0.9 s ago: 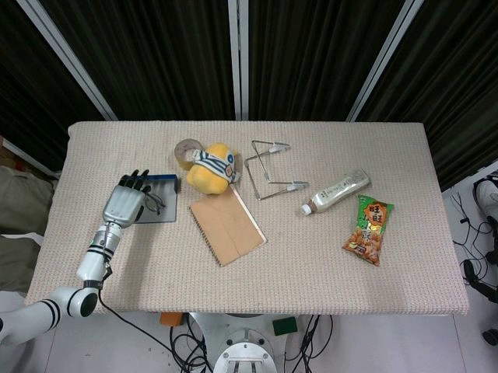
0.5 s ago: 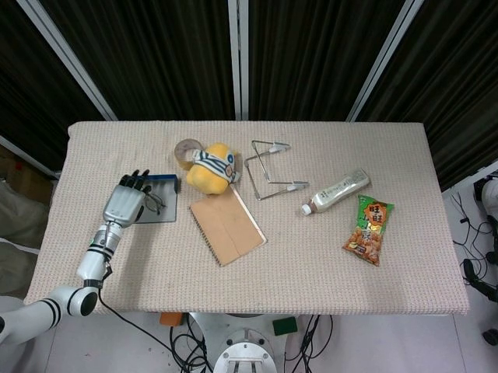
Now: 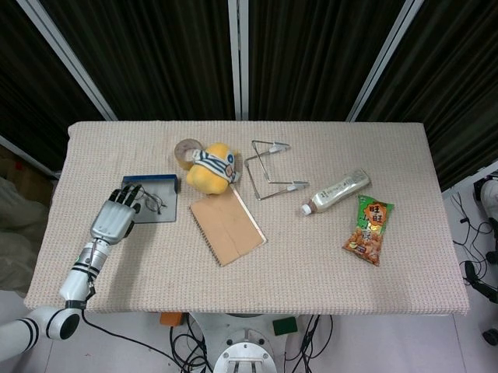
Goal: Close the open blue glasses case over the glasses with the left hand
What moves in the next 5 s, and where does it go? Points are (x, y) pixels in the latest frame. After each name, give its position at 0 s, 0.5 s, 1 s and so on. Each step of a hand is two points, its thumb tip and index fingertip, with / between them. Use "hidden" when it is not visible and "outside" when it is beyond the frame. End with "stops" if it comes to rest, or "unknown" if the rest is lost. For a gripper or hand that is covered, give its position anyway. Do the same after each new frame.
thin-framed glasses: (145, 198) (145, 198) (146, 196) (149, 191) (151, 187) stops
five-fingered robot hand: (134, 221)/(139, 205) (141, 225)/(149, 208) (146, 220)/(153, 203) (147, 211)/(154, 196) (148, 204)/(154, 188) (149, 210)/(153, 188) (152, 225)/(152, 198) (152, 226)/(153, 201) (150, 219)/(152, 198) (150, 210)/(152, 193) (149, 205)/(153, 185)

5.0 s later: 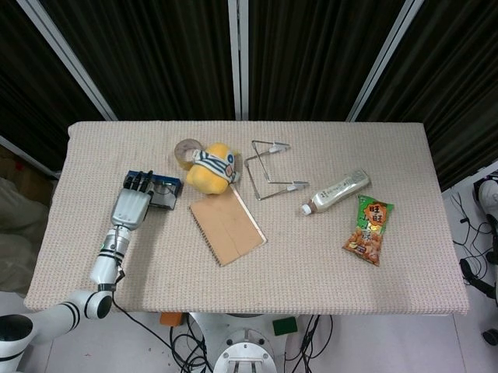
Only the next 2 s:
blue glasses case: (153, 190) (133, 217) (138, 210) (140, 207) (141, 207)
thin-framed glasses: (153, 185) (133, 215) (138, 210) hidden hidden
five-fingered robot hand: (149, 205)/(153, 185) (120, 225)/(123, 211) (131, 216)/(136, 199) (137, 210)/(148, 178) (140, 207)/(151, 171)

